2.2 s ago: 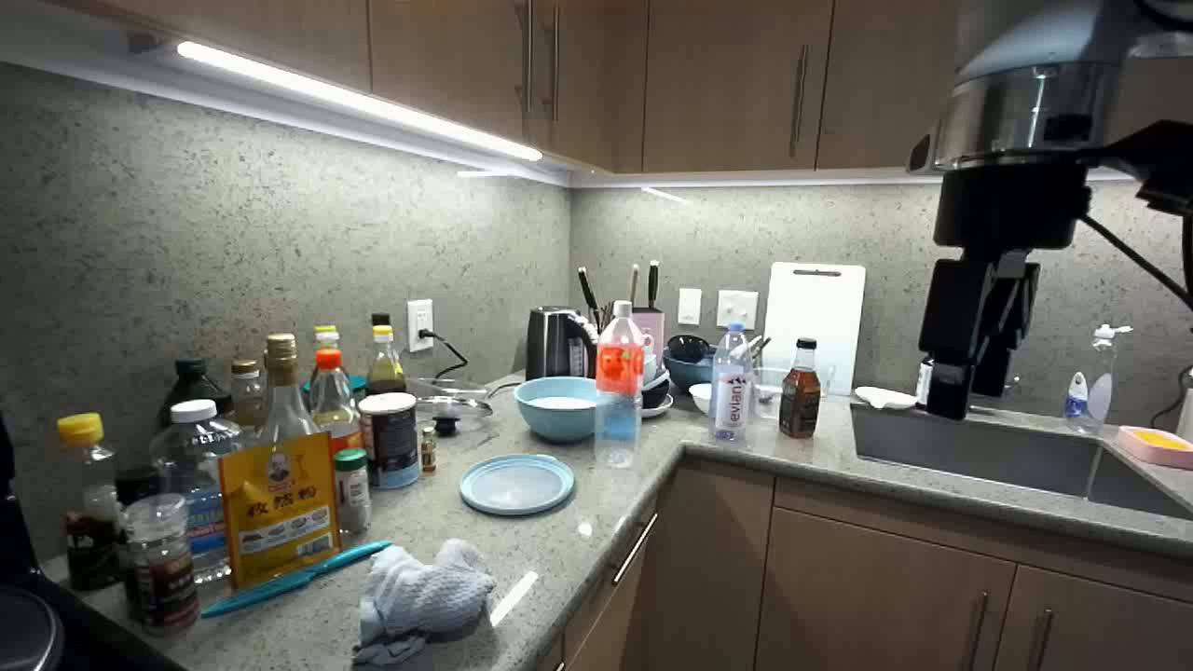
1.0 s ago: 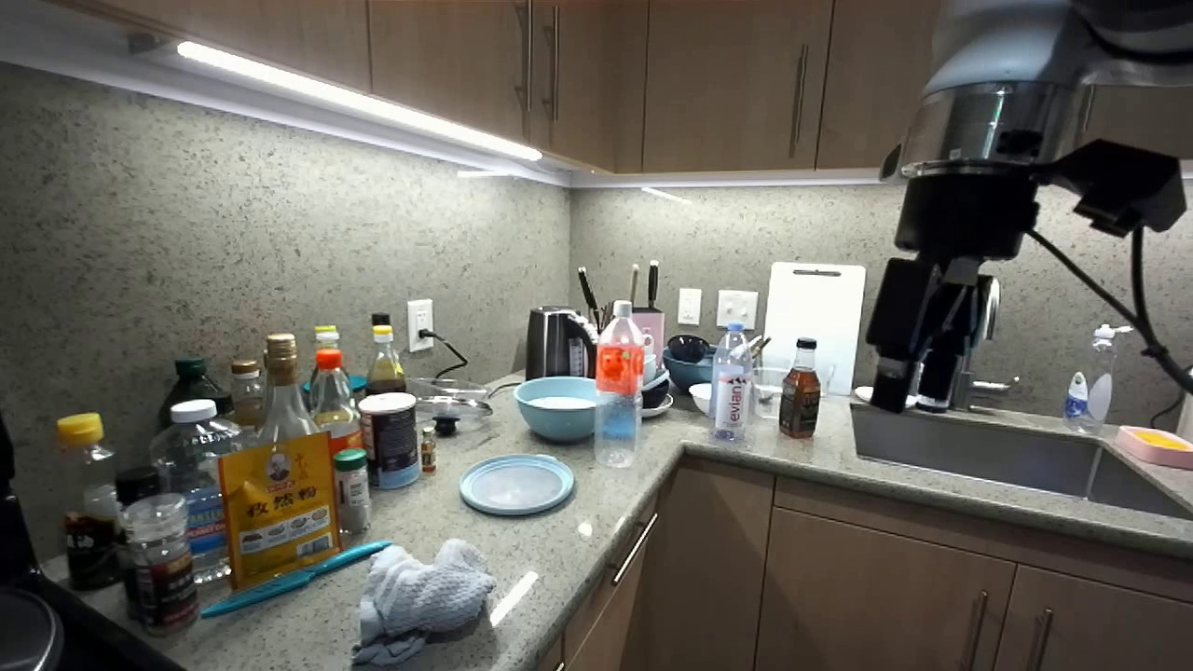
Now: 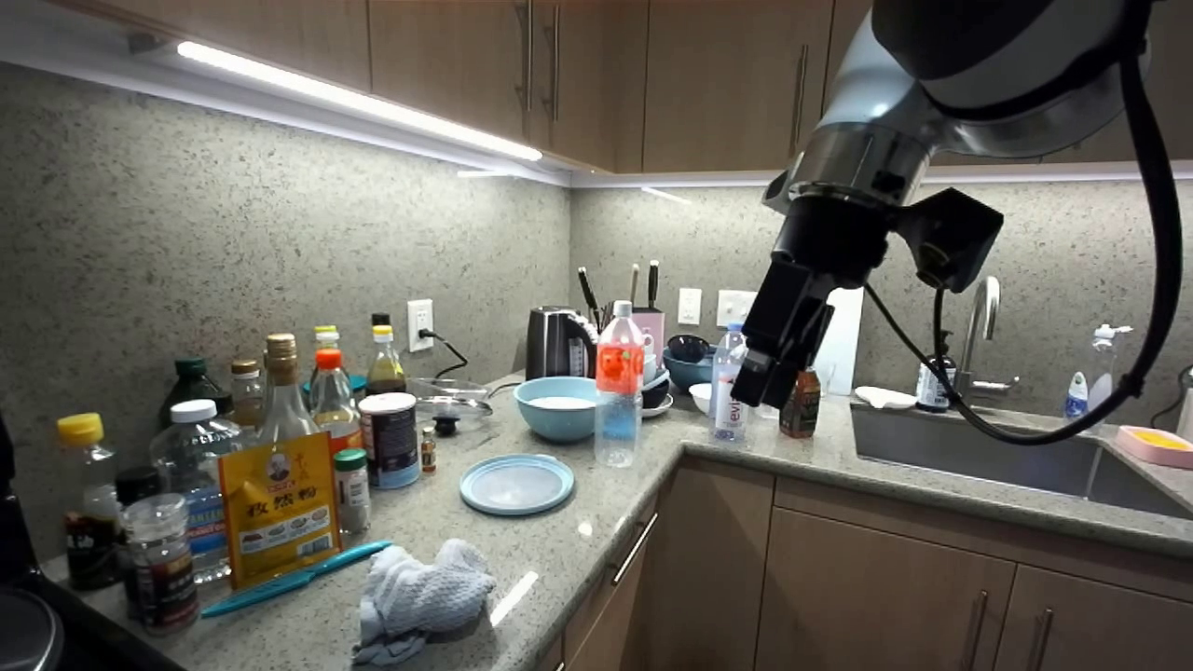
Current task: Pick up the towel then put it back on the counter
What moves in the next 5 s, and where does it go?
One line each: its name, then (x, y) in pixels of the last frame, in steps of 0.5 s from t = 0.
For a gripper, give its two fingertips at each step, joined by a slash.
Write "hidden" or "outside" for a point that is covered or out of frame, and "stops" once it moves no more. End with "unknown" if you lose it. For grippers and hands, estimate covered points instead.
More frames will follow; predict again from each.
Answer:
gripper: (773, 408)/(746, 404) (741, 462)/(710, 461) (631, 554)/(592, 557) (583, 578)/(538, 581) (560, 576)/(511, 584) (571, 589)/(531, 608) (562, 579)/(523, 601) (528, 541)/(481, 564) (520, 543)/(472, 565) (489, 552)/(437, 563) (480, 560)/(426, 570)

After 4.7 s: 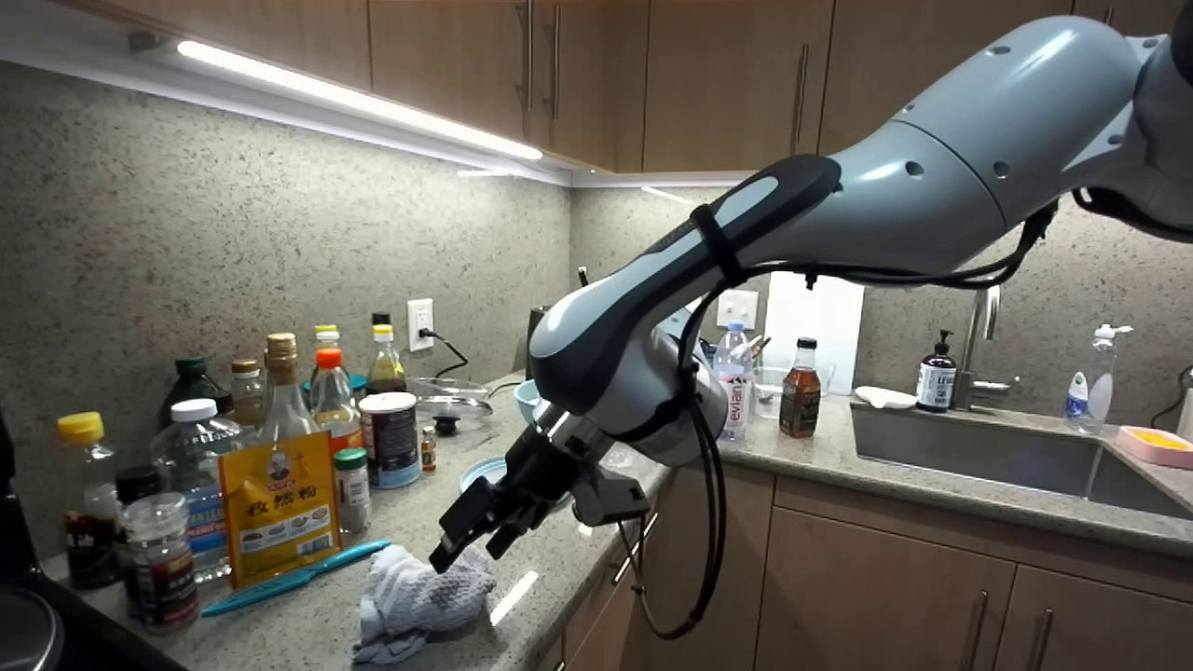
light blue towel: (423, 598) (423, 598) (423, 598) (424, 598) (426, 598) (416, 609) (401, 613) (407, 589) (430, 509) (448, 379) (385, 340)
gripper: (490, 555)/(438, 566) (480, 562)/(424, 569) (476, 568)/(412, 559) (487, 583)/(417, 561) (492, 584)/(423, 562) (476, 617)/(400, 592) (436, 649)/(360, 621) (438, 589)/(401, 589) (453, 516)/(444, 519) (469, 385)/(461, 389) (412, 326)/(402, 330)

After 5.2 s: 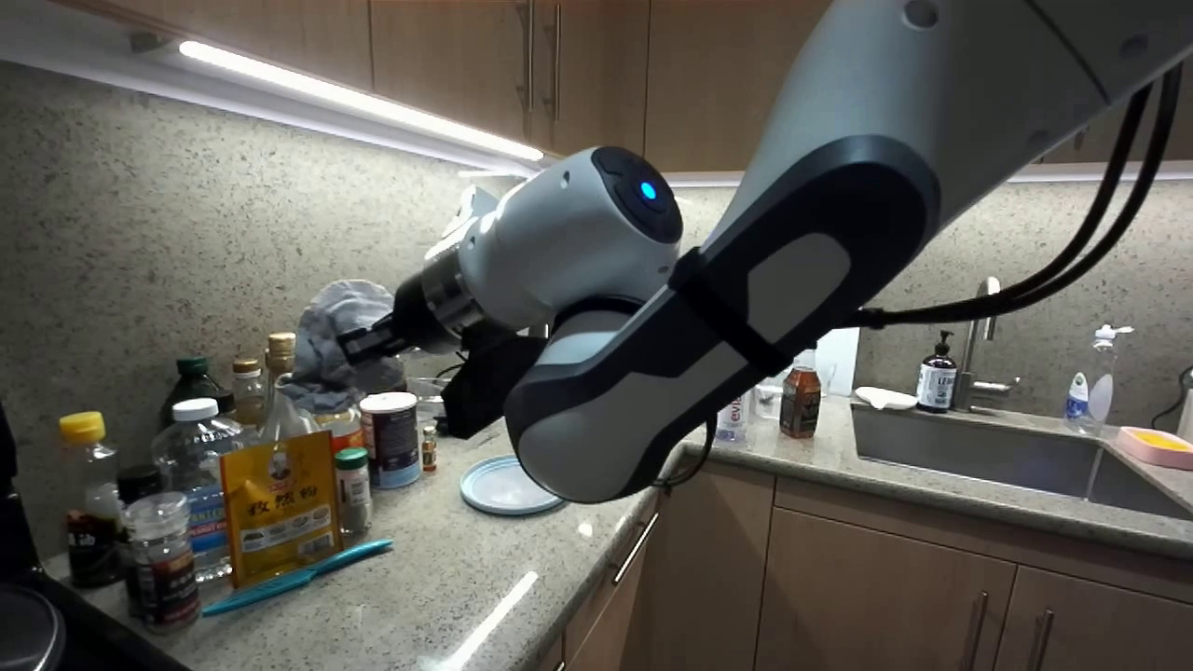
light blue towel: (345, 345) (336, 361) (363, 463) (369, 510) (387, 589) (406, 632) (412, 634) (413, 633) (419, 630) (424, 629) (431, 628)
gripper: (370, 353)/(360, 357) (362, 369)/(352, 373) (377, 468)/(365, 473) (396, 479)/(385, 485) (409, 575)/(396, 580) (434, 618)/(421, 623) (433, 618)/(421, 623) (439, 616)/(419, 624) (450, 611)/(409, 629) (472, 597)/(415, 623) (505, 581)/(428, 621)

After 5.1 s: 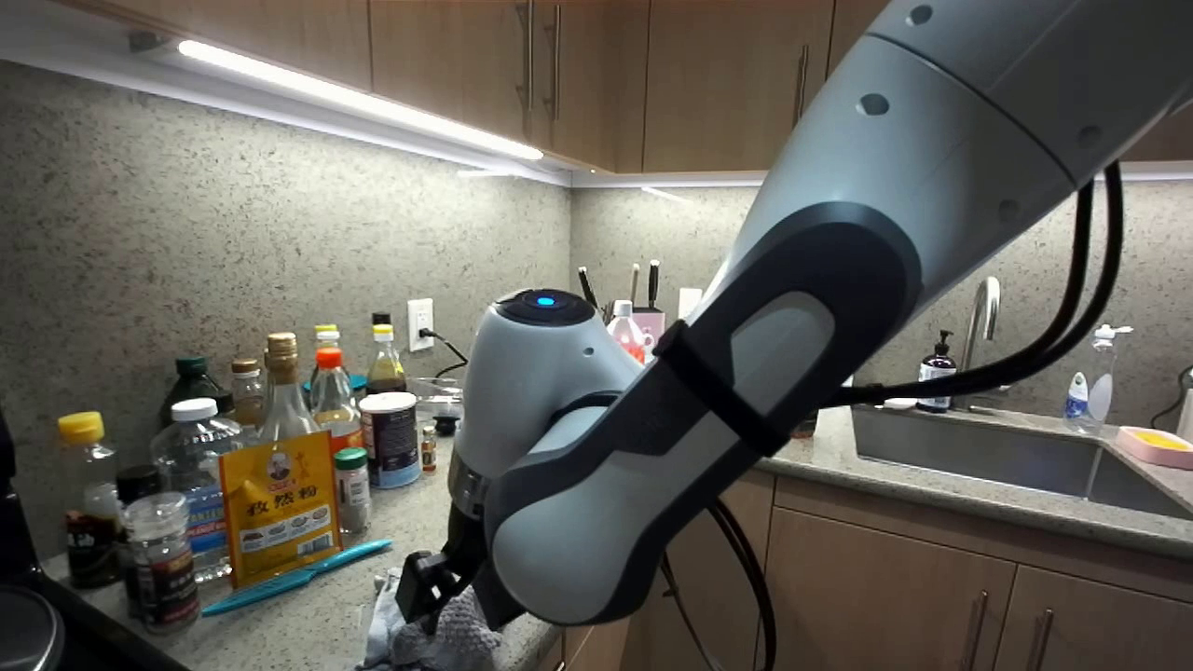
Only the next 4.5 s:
light blue towel: (432, 628) (433, 628) (436, 628) (439, 628) (450, 620) (465, 608) (465, 604) stops
gripper: (508, 582)/(431, 623) (512, 585)/(435, 627) (519, 585)/(443, 626) (519, 585)/(444, 626) (539, 579)/(470, 624) (576, 555)/(515, 602) (576, 551)/(514, 598) (566, 546)/(504, 591) (538, 486)/(477, 528) (525, 456)/(464, 496)

